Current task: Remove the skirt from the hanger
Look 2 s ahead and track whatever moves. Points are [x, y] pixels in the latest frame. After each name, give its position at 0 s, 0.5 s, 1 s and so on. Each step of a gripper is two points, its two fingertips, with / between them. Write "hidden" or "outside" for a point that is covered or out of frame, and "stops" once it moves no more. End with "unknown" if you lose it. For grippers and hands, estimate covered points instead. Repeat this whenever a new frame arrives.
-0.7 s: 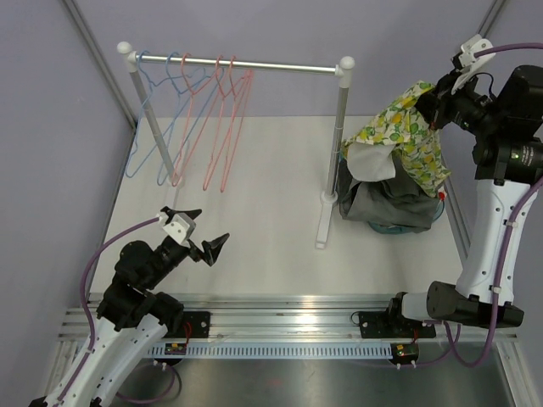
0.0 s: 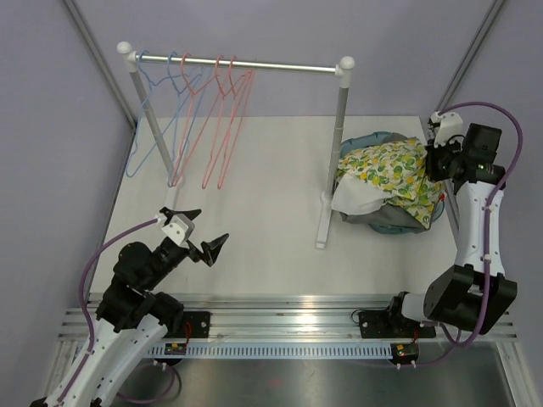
lemon-print skirt: [389, 181] [382, 190] stops
robot's left gripper: [202, 211]/[228, 233] [202, 211]/[228, 233] [202, 211]/[228, 233] [184, 210]/[214, 221] [156, 221]/[188, 219]
robot's right gripper: [423, 167]/[423, 167] [383, 203]/[386, 201] [402, 169]/[430, 157] [385, 169]/[413, 162] [413, 163]/[446, 170]

